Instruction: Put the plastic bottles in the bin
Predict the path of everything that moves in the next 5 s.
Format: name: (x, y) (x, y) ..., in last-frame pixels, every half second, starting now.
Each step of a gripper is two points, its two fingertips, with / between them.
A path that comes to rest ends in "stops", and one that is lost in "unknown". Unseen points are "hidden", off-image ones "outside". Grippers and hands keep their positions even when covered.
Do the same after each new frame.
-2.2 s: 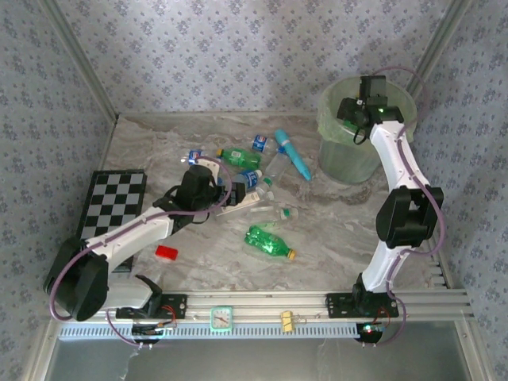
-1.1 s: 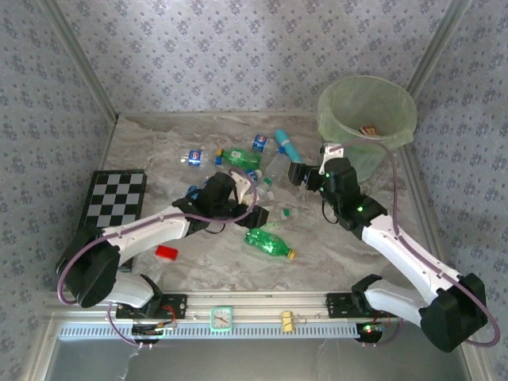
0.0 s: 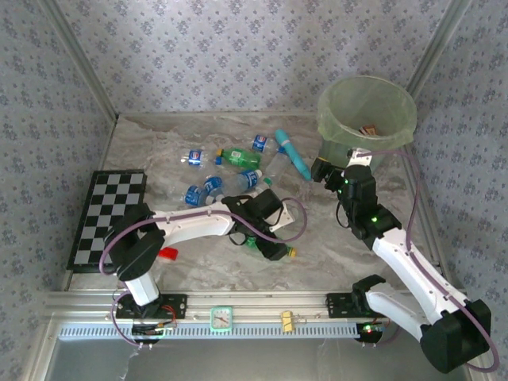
green bottle with yellow cap: (268, 244) (266, 245) (265, 248) (266, 243) (276, 224) (272, 189) (272, 178) (274, 177) (292, 154) (334, 119) (360, 104)
robot's left gripper: (268, 231)/(281, 252) (259, 230)/(273, 251) (252, 239)/(267, 259) (256, 242)/(266, 255) (270, 218)/(280, 227) (264, 179)/(275, 184) (268, 184)/(278, 190) (268, 184)/(279, 190) (245, 174)/(269, 183) (204, 182)/(230, 177) (202, 185)/(228, 180)
robot's right gripper: (321, 160)/(349, 167) (321, 160)/(349, 167) (320, 160)/(348, 168) (319, 161)/(346, 169) (314, 157)/(340, 165) (288, 154)/(304, 158) (274, 152)/(283, 153) (271, 155)/(278, 155) (284, 141)/(292, 141) (346, 80)/(357, 81) (373, 72)/(384, 75)

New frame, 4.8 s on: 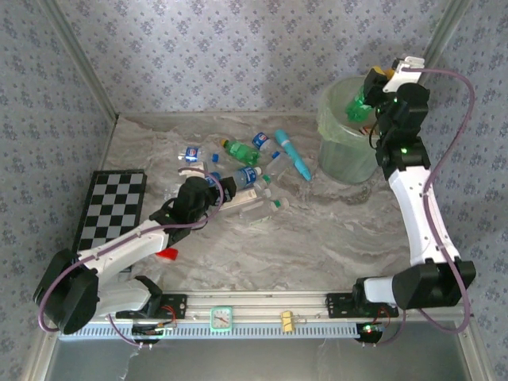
green bottle with yellow cap: (364, 100) (356, 108) (348, 121) (342, 130) stops
robot's left gripper: (203, 184)/(229, 179) (197, 187)/(223, 180) (193, 188)/(219, 181) (185, 186)/(210, 177) (165, 188)/(189, 174) (152, 199)/(171, 180) (155, 200)/(174, 182) (159, 200)/(178, 182) stops
robot's right gripper: (377, 69)/(388, 71) (363, 85)/(373, 88) (361, 90)/(384, 100) (332, 98)/(363, 102) (271, 160)/(299, 152) (247, 205)/(268, 188) (248, 212)/(268, 196) (249, 219)/(269, 202) (251, 204)/(279, 198) (247, 209)/(275, 213) (253, 215)/(279, 222)

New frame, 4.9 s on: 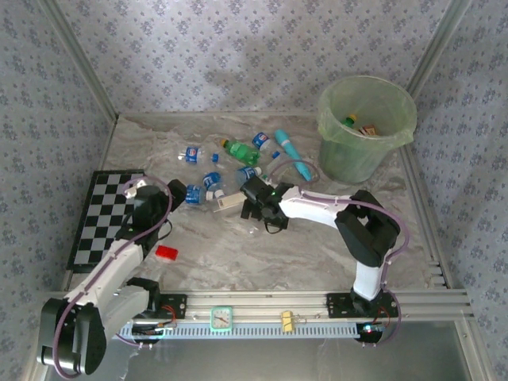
clear bottle with green neck band: (265, 214) (272, 208) (284, 193) (307, 129) (350, 96) (366, 104) (361, 125) stops
robot's left gripper: (159, 203)/(178, 185) (170, 201)/(190, 185) (185, 194)/(207, 183) (184, 195)/(207, 184) (183, 195)/(206, 183) (183, 195)/(206, 183) (183, 195)/(206, 183) (186, 195)/(209, 184) (192, 193)/(215, 183) (206, 189)/(228, 184) (220, 188)/(243, 188)
robot's right gripper: (250, 213)/(277, 220) (264, 218)/(280, 223) (275, 203)/(290, 206) (294, 134)/(310, 136) (349, 92)/(365, 98) (353, 103)/(367, 110) (346, 106)/(366, 117) (352, 90)/(378, 102) (302, 124)/(330, 129) (273, 160)/(300, 158) (274, 155)/(301, 154)

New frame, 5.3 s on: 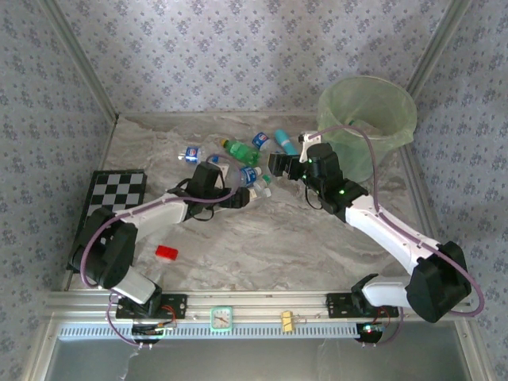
clear bottle with cream label: (241, 200) (247, 204) (248, 207) (250, 206) (253, 191) (256, 175) (257, 175) (289, 143) (321, 111) (348, 101) (365, 105)
robot's left gripper: (223, 194)/(246, 195) (232, 206)/(255, 210) (234, 214)/(257, 221) (239, 217)/(253, 223) (247, 200)/(260, 205) (250, 184)/(262, 187) (251, 186)/(264, 189) (243, 180)/(264, 185) (211, 179)/(235, 177) (210, 186)/(233, 181) (210, 188)/(233, 183)
robot's right gripper: (274, 155)/(301, 155) (274, 155)/(302, 155) (275, 154)/(303, 154) (276, 154)/(304, 154) (272, 156)/(297, 156) (255, 162)/(276, 161) (252, 162)/(264, 163) (255, 161)/(265, 161) (303, 97)/(318, 97) (379, 73)/(396, 80) (367, 89)/(380, 97)

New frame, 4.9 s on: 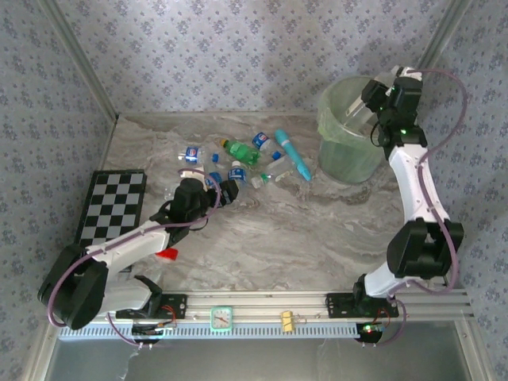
clear bottle with cream label: (367, 104) (357, 107) (347, 127) stops
blue-label bottle with white cap: (239, 183) (239, 183) (239, 183) (239, 183) (239, 183) (240, 183) (241, 183) (240, 183) (240, 173) (244, 170) (248, 171)
blue-label bottle with white cap: (210, 178) (210, 178) (210, 178) (210, 178) hidden (213, 171) (214, 170) stops
robot's left gripper: (210, 188)/(233, 182) (210, 189)/(233, 184) (210, 190)/(233, 184) (213, 189)/(237, 183) (221, 191)/(243, 186) (227, 186)/(248, 183) (228, 192)/(248, 190) (230, 194)/(245, 192) (234, 179)/(247, 179) (242, 180)/(253, 182) (245, 180)/(256, 182)
robot's right gripper: (374, 85)/(388, 93) (360, 94)/(372, 105) (381, 83)/(403, 100) (347, 100)/(373, 113) (283, 143)/(310, 143) (282, 151)/(308, 152) (283, 150)/(309, 152) (283, 150)/(309, 152) (271, 153)/(295, 155) (245, 157)/(264, 158) (239, 160)/(251, 162)

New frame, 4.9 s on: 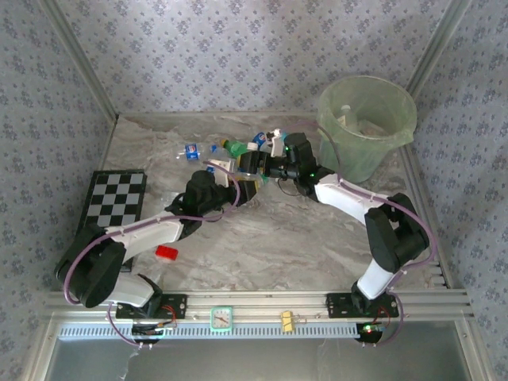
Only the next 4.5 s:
blue-label bottle with white cap: (248, 171) (248, 171) (272, 149) (330, 113) (378, 104) (378, 112) (368, 125) (362, 133) stops
robot's left gripper: (245, 180)/(256, 182) (242, 179)/(259, 182) (223, 176)/(246, 177) (221, 183)/(245, 182) (221, 185)/(245, 183) (220, 186)/(244, 185) (219, 186)/(243, 184) (208, 186)/(232, 180) (181, 195)/(204, 182) (169, 212)/(187, 192)
robot's right gripper: (238, 160)/(252, 163) (240, 160)/(249, 161) (262, 136)/(278, 134) (314, 93)/(335, 90) (388, 80)/(409, 85) (376, 103)/(393, 109) (369, 104)/(398, 113) (336, 82)/(371, 83) (276, 119)/(308, 112) (259, 143)/(288, 133)

